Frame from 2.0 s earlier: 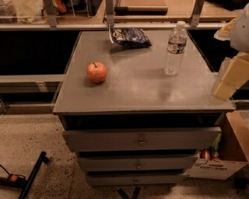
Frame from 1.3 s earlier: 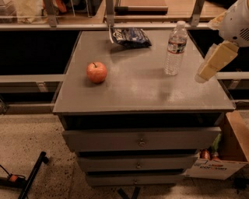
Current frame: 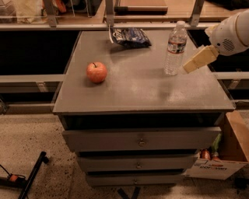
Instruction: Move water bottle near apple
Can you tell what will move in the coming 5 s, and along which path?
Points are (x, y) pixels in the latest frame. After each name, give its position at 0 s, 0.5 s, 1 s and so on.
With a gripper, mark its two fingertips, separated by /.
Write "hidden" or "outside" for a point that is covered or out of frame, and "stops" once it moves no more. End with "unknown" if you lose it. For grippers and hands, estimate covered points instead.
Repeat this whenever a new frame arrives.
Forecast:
clear plastic water bottle: (175, 50) (175, 50) (175, 50) (175, 50) (175, 50) (175, 50) (175, 49) (175, 49) (179, 47) (179, 42) (170, 34)
robot gripper with yellow fingers: (182, 71)/(206, 31) (183, 65)/(209, 30) (182, 60)/(207, 29) (171, 60)/(194, 33) (169, 61)/(190, 35) (167, 61)/(189, 35) (165, 58)/(187, 35) (167, 52)/(178, 38) (171, 47)/(178, 37) (171, 43)/(178, 32) (162, 35)/(169, 25)

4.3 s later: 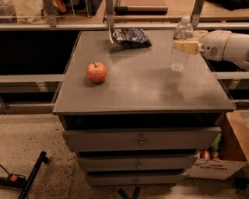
clear plastic water bottle: (182, 45) (173, 37) (159, 33) (154, 34) (148, 37) (140, 41) (130, 48) (123, 52) (117, 54) (115, 56) (114, 59)
robot gripper with yellow fingers: (174, 45)/(181, 35) (165, 38)/(172, 27) (152, 34)/(158, 24) (146, 35)/(153, 25) (140, 38)/(147, 27) (133, 43)/(139, 32) (124, 51)/(130, 38) (116, 55)/(122, 41) (111, 57)/(116, 44) (109, 58)/(114, 45) (113, 63)/(114, 40)

